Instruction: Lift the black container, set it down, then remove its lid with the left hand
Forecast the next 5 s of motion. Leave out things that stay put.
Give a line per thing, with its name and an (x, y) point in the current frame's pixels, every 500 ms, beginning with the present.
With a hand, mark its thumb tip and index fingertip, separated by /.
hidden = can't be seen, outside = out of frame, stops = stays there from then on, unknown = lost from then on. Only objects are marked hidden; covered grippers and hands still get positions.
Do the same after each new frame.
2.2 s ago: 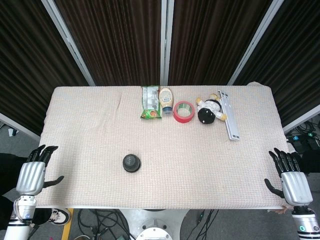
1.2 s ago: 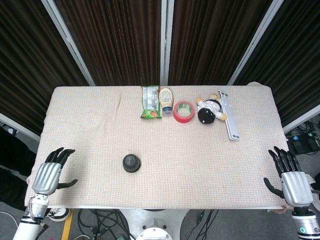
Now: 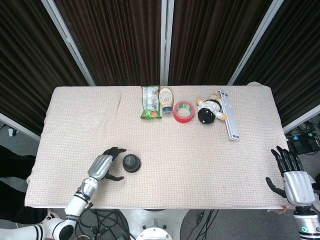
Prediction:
black cup-shaped lid: (131, 163) (131, 163) (131, 163) (131, 162) (131, 161) (131, 153) (134, 132) (131, 132) (124, 118) (128, 126) (139, 151)
black container base: (132, 164) (132, 164) (132, 164) (132, 164) (133, 163) (133, 154) (136, 132) (131, 133) (125, 119) (128, 127) (139, 153)
left robot hand: (123, 178)/(126, 150) (130, 177)/(133, 150) (132, 175)/(135, 149) (133, 173)/(136, 148) (134, 173)/(137, 150) (135, 165)/(138, 144) (137, 143)/(141, 122) (132, 143)/(137, 122) (128, 130)/(130, 108) (130, 138)/(134, 117) (139, 163)/(147, 143)
right robot hand: (266, 178)/(271, 150) (269, 177)/(274, 149) (270, 177)/(276, 149) (271, 177)/(277, 149) (273, 176)/(279, 149) (273, 177)/(279, 149) (272, 178)/(278, 150) stops

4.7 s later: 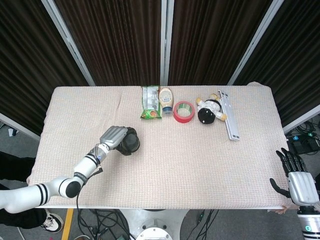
black cup-shaped lid: (130, 142) (145, 158) (124, 131) (142, 155) (122, 126) (142, 147) (127, 125) (127, 130) (126, 129) (119, 123) (132, 139)
black container base: (130, 143) (146, 159) (124, 132) (143, 156) (123, 127) (143, 149) (127, 127) (128, 132) (126, 131) (120, 125) (133, 140)
left robot hand: (130, 154)/(137, 134) (144, 170)/(153, 149) (126, 142)/(129, 121) (142, 168)/(150, 146) (125, 138)/(127, 117) (143, 160)/(149, 139) (129, 138)/(132, 116) (129, 142)/(132, 121) (128, 141)/(131, 121) (123, 135)/(123, 114) (134, 151)/(138, 130)

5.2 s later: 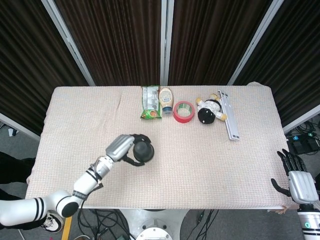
black cup-shaped lid: (143, 151) (111, 120) (131, 150) (134, 151) (135, 153) (135, 154) (135, 151) (123, 138) (114, 136) stops
black container base: (144, 152) (112, 121) (132, 151) (134, 153) (136, 155) stops
left robot hand: (144, 164)/(150, 142) (117, 131)/(115, 110) (134, 161)/(137, 141) (137, 163)/(139, 139) (138, 165)/(141, 136) (133, 163)/(142, 134) (135, 160)/(142, 130) (128, 147)/(128, 119) (118, 144)/(118, 115) (100, 153)/(100, 122) (79, 166)/(76, 135)

